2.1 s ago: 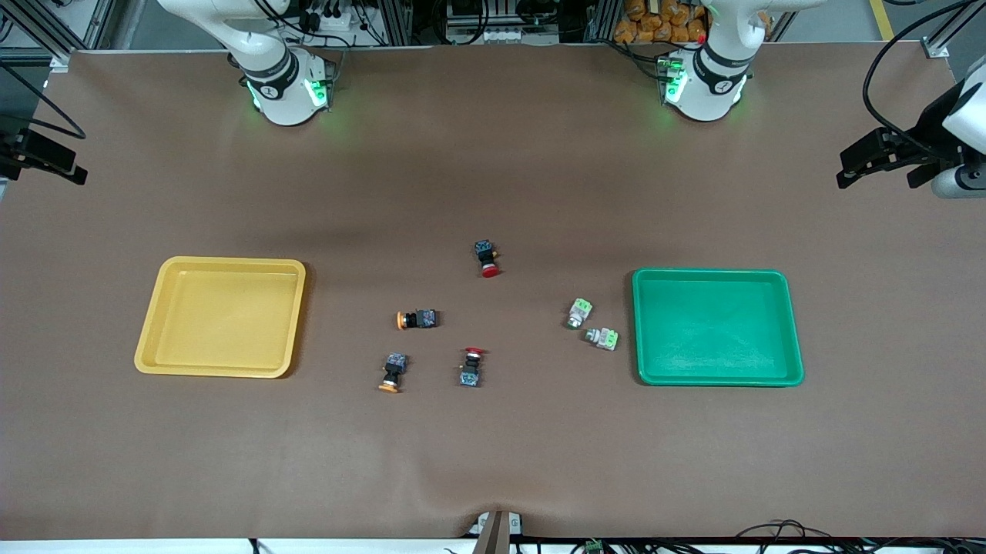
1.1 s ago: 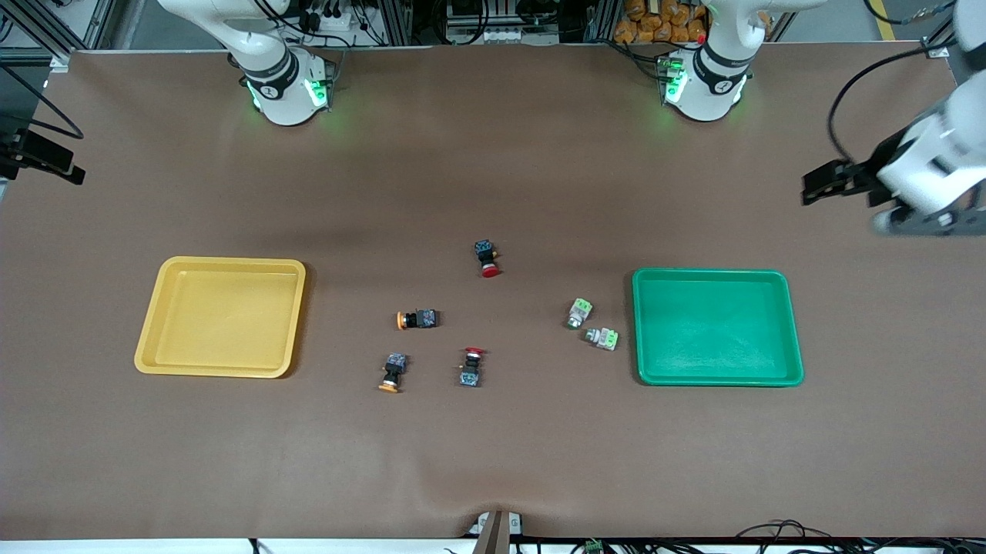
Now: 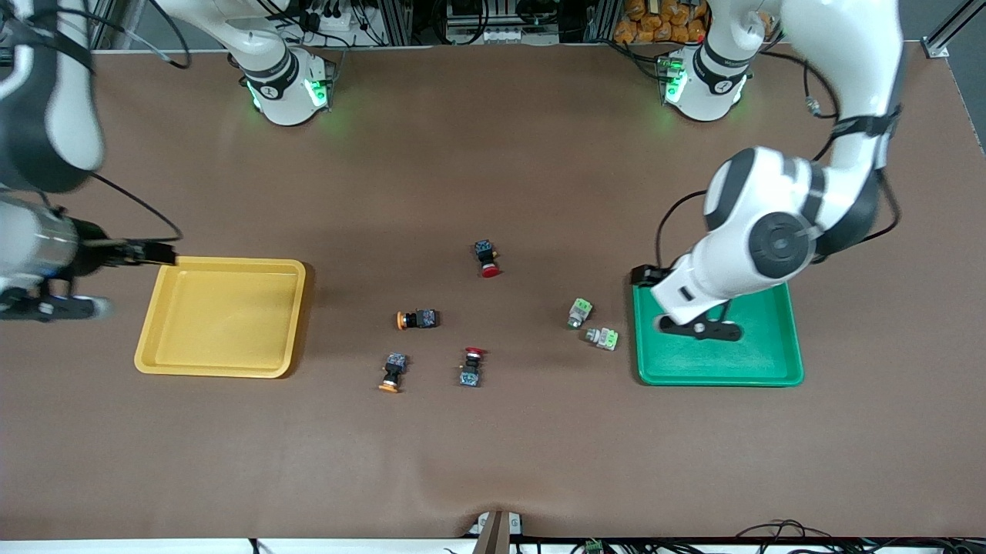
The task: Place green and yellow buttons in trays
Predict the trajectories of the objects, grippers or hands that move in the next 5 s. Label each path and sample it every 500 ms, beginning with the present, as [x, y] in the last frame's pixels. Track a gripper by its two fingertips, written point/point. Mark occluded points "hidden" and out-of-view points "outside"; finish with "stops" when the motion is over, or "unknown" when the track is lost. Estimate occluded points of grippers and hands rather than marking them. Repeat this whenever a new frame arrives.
yellow button with black body: [417, 319] [417, 319] [417, 319] [417, 319] [417, 319] [417, 319] [417, 319] [415, 320] [406, 316] [397, 313] [324, 316]
robot's left gripper: [641, 285]/[689, 290] [582, 293]/[625, 303] [560, 300]/[600, 309] [554, 302]/[592, 311] [566, 307]/[583, 311] [586, 302]/[605, 305] [650, 311]/[669, 311] [660, 315]/[679, 315] [653, 316]/[688, 317] [647, 325]/[690, 328] [617, 328]/[660, 335]
robot's right gripper: [118, 260]/[173, 259] [162, 266]/[210, 266] [272, 307]/[318, 311] [367, 301]/[406, 320] [378, 305]/[405, 336] [402, 294]/[426, 324] [400, 293]/[424, 323] [400, 301]/[422, 331] [408, 308]/[420, 324] [394, 311]/[407, 324] [307, 322]/[325, 331]

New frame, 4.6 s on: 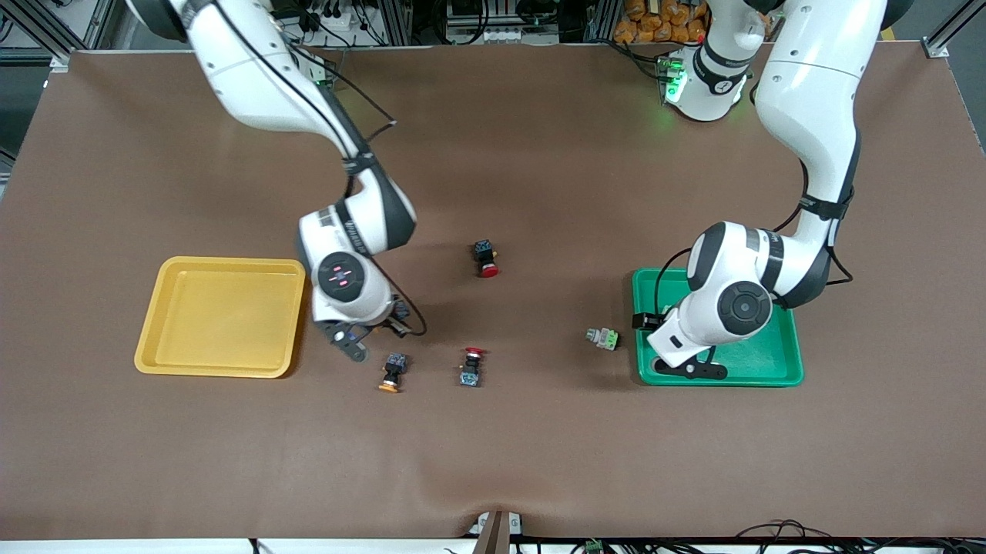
green button: [601, 337] hidden hidden hidden hidden hidden hidden hidden hidden [719, 332] [719, 332]
yellow button with black body: [394, 312] [300, 317] [232, 326] [222, 334] hidden [214, 329] stops
yellow button with black body: [393, 372] [393, 372] [393, 372] [393, 372] [393, 372] [393, 372] hidden hidden hidden [321, 377] [255, 359]
robot's left gripper: [643, 327]/[685, 331] [608, 332]/[651, 340] [583, 338]/[624, 348] [577, 339]/[617, 349] [583, 341]/[610, 347] [623, 342]/[653, 347] [710, 344]/[739, 349] [703, 337]/[735, 343] [702, 340]/[743, 348] [723, 334]/[769, 342] [772, 299]/[827, 307]
robot's right gripper: [381, 312]/[395, 324] [286, 323]/[305, 330] [203, 322]/[223, 323] [202, 327]/[243, 322] [301, 338]/[344, 336] [355, 359]/[396, 357] [378, 370]/[418, 369] [379, 379]/[413, 376] [380, 386]/[395, 385] [315, 382]/[331, 381] [229, 365]/[244, 362]

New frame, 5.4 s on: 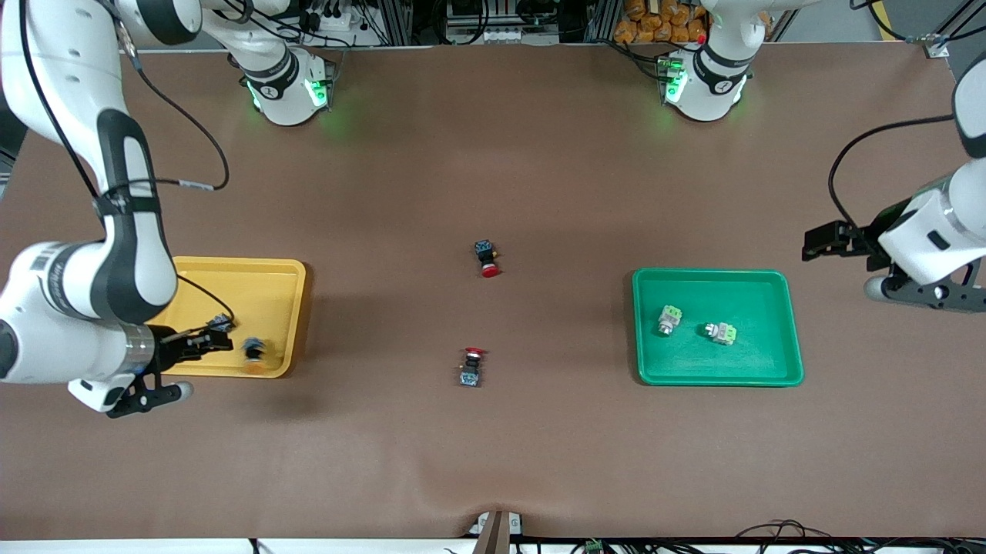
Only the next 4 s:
yellow button with black body: [254, 352] [275, 349] stops
robot's left gripper: [806, 258]/[865, 266] [813, 220]/[876, 230] [841, 183]/[909, 191] [849, 155]/[917, 161] [856, 160]/[925, 164] stops
robot's right gripper: [200, 354]/[229, 345] [166, 333]/[212, 319] [158, 291]/[205, 277] [113, 232]/[168, 226] [76, 200]/[136, 198] [69, 178]/[129, 177] stops

